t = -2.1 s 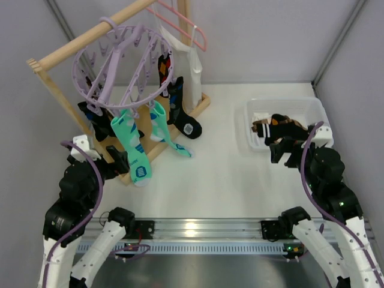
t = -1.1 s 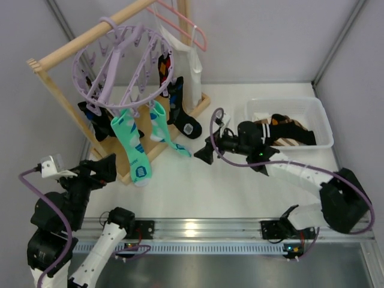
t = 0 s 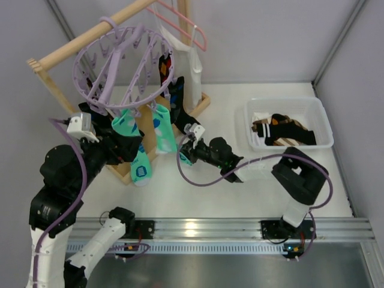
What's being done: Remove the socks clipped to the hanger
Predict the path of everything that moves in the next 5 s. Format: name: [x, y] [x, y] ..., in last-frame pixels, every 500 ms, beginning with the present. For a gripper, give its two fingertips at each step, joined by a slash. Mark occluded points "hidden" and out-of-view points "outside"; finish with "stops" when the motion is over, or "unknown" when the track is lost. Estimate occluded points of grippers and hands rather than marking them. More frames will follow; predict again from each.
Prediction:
mint green sock: [167, 134] [168, 144] [166, 149] [163, 150] [160, 151] [157, 154] [174, 165] [226, 156] [278, 119] [266, 118] [266, 119]
red and orange argyle sock: [167, 78] [168, 80] [171, 82] [173, 84] [172, 84] [172, 83] [173, 82] [171, 78] [164, 72] [165, 76] [168, 77]
robot's left gripper: [120, 138]/[141, 136] [137, 124]/[157, 119] [153, 128]/[178, 126] [138, 114]/[165, 110] [129, 113]/[152, 107] [132, 111]/[146, 107] [137, 109]/[148, 107] [131, 130]/[157, 127] [120, 151]/[144, 150] [107, 155]/[130, 150] [109, 156]/[131, 150]
robot's right gripper: [177, 148]/[177, 148] [180, 165]/[180, 165] [178, 176]/[179, 176] [173, 179]/[173, 179] [170, 180]/[171, 180] [168, 182]/[169, 182] [175, 185]/[175, 185] [242, 134]/[243, 134] [278, 106]/[298, 111] [199, 136]/[215, 124] [182, 126]/[196, 113]

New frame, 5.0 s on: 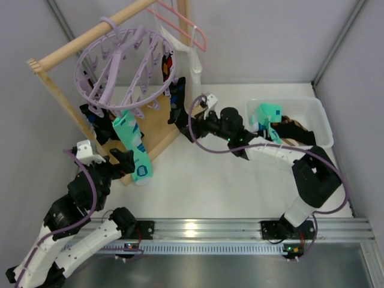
mint green sock: [134, 146] [134, 146] [134, 146] [136, 146] [133, 147] [124, 145] [114, 138] [113, 136] [112, 135] [111, 132] [112, 130]
black sock with blue marks: [182, 112] [182, 112] [182, 113] [181, 119] [167, 133] [149, 150] [143, 151] [142, 152] [141, 152] [137, 154] [131, 154]
red and orange argyle sock: [168, 77] [167, 77] [167, 75] [169, 74] [172, 82] [177, 96] [178, 105] [184, 102] hidden [179, 111] [177, 115]
robot's left gripper: [109, 156]/[131, 150] [110, 155]/[133, 150] [113, 155]/[136, 150] [145, 126]/[167, 128] [148, 111]/[172, 111] [136, 109]/[163, 107] [140, 107]/[169, 106] [138, 105]/[164, 102] [138, 104]/[161, 102] [133, 113]/[158, 109] [127, 111]/[150, 108]
robot's right gripper: [181, 129]/[195, 116] [182, 117]/[190, 104] [183, 122]/[183, 121] [187, 137]/[188, 137] [171, 156]/[171, 155] [147, 167]/[147, 167] [142, 173]/[142, 173] [141, 174]/[141, 174] [140, 176]/[140, 175] [140, 179]/[141, 178] [132, 180]/[133, 179]

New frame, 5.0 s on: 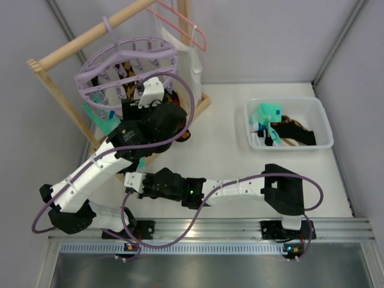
mint green sock: [112, 130] [108, 125] [107, 123] [106, 123] [105, 123] [106, 123] [107, 123] [107, 123] [107, 122] [106, 118] [105, 112]
black sock with blue marks: [131, 154] [130, 155] [155, 148] [210, 133] [277, 116] [283, 121] [288, 126] [290, 128] stops
red and orange argyle sock: [176, 116] [176, 114] [177, 115] [180, 108] [179, 107] [178, 109] [177, 110] [176, 110] [171, 116] [165, 129] [157, 136]
robot's left gripper: [126, 111]/[150, 108] [123, 112]/[138, 109] [125, 110]/[132, 109] [131, 113]/[156, 110] [133, 128]/[159, 129] [122, 149]/[146, 152] [130, 150]/[152, 156] [134, 152]/[155, 158] [132, 149]/[154, 154] [140, 116]/[164, 116] [136, 112]/[163, 108]
robot's right gripper: [132, 180]/[132, 179] [132, 181]/[132, 181] [134, 183]/[134, 183] [198, 156]/[198, 156] [285, 101]/[285, 101] [280, 121]/[296, 125] [220, 112]/[236, 101] [180, 119]/[187, 106] [173, 129]/[173, 129] [160, 146]/[160, 146] [157, 149]/[158, 149]

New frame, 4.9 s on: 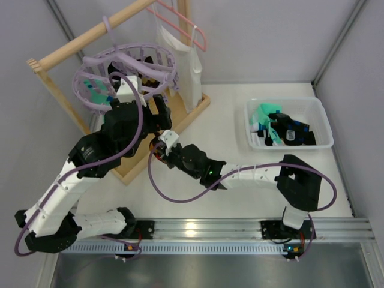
mint green sock: [105, 112] [105, 112] [105, 112] [106, 112] [108, 116] [110, 120] [110, 120] [109, 118] [107, 115] [106, 110] [112, 119]
red and orange argyle sock: [158, 135] [154, 138] [154, 142] [185, 171] [247, 145] [290, 126] [292, 123] stops
round purple clip hanger: [125, 77] [125, 77] [125, 77] [126, 76] [128, 74] [130, 74] [130, 75] [129, 76] [128, 76] [125, 71] [136, 82]
robot's left gripper: [141, 111]/[168, 109] [136, 110]/[159, 106] [140, 107]/[146, 105] [146, 106]/[153, 105] [161, 125]/[185, 128] [131, 144]/[153, 151] [114, 148]/[138, 149] [91, 153]/[113, 143] [70, 167]/[88, 151] [88, 156]/[109, 146] [96, 132]/[119, 126]
robot's right gripper: [158, 149]/[158, 149] [155, 153]/[155, 152] [153, 156]/[153, 155] [179, 164]/[179, 164] [269, 112]/[270, 112] [290, 127]/[293, 129] [291, 98]/[312, 107] [188, 139]/[202, 126] [127, 129]/[136, 112] [134, 138]/[144, 124] [166, 134]/[179, 120]

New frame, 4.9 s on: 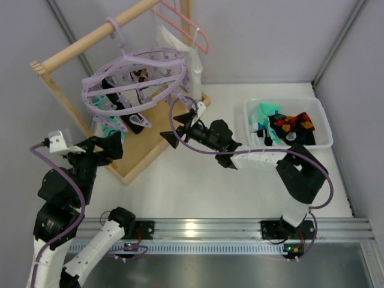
mint green sock: [110, 118] [120, 125] [120, 125] [118, 125] [116, 125] [116, 125] [116, 125] [116, 124] [124, 111] [148, 125] [166, 130]
round purple clip hanger: [135, 83] [142, 78] [138, 75] [132, 75] [131, 76] [132, 76] [133, 76] [132, 76] [131, 77] [140, 69] [130, 71]
robot's left gripper: [96, 136]/[119, 130] [107, 125]/[132, 121] [102, 125]/[127, 121] [97, 127]/[122, 122] [113, 131]/[137, 130] [127, 156]/[146, 146] [129, 145]/[147, 134] [123, 130]/[132, 123] [141, 120]/[141, 119] [167, 137]/[168, 137] [177, 143]/[178, 142]
robot's right gripper: [160, 133]/[173, 118] [179, 124]/[191, 111] [159, 129]/[169, 116] [163, 131]/[177, 119] [177, 133]/[191, 119] [188, 156]/[201, 141] [188, 159]/[198, 143] [187, 161]/[196, 143] [188, 163]/[197, 146] [215, 158]/[227, 141] [212, 148]/[227, 135]

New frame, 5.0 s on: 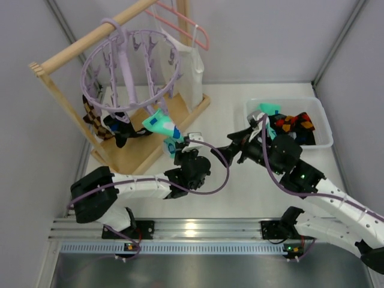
mint green sock: [166, 130] [179, 120] [181, 117] [187, 116] [186, 116] hidden hidden hidden hidden [184, 134] [192, 148]
robot's left gripper: [177, 143]/[178, 142] [189, 133]/[190, 133] [186, 131]/[187, 131] [193, 131]/[194, 131] [197, 127]/[198, 127] [198, 127]/[198, 127] [199, 126]/[200, 126] [198, 127]/[199, 127] [195, 139]/[195, 139] [200, 150]/[201, 150] [201, 160]/[202, 160]
robot's right gripper: [212, 148]/[227, 135] [206, 114]/[228, 103] [222, 130]/[245, 117] [238, 95]/[268, 90] [176, 115]/[197, 96] [162, 111]/[177, 93] [169, 94]/[180, 84] [169, 90]/[173, 86] [166, 92]/[170, 88] [161, 95]/[168, 90] [172, 106]/[190, 91]

